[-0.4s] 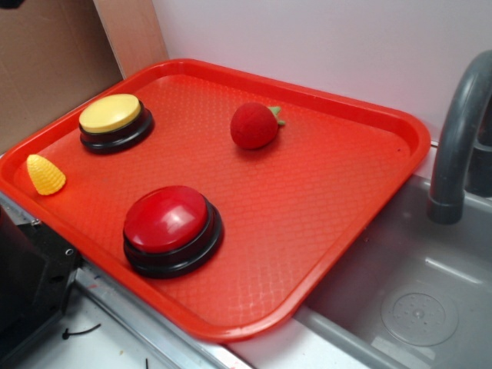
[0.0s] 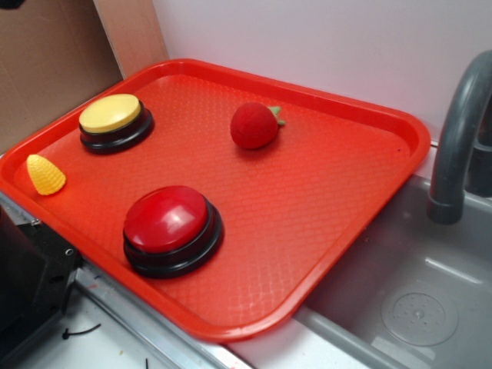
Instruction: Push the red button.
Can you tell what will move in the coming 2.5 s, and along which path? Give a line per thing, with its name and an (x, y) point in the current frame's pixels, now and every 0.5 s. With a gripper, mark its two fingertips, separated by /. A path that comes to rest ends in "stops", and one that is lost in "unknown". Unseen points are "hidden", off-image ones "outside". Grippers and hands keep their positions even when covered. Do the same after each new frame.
robot's right gripper: outside/(18, 8) (82, 97)/(110, 136) (148, 173)/(169, 218) (175, 200)/(193, 248) (143, 161)/(163, 207) (120, 135)/(142, 174)

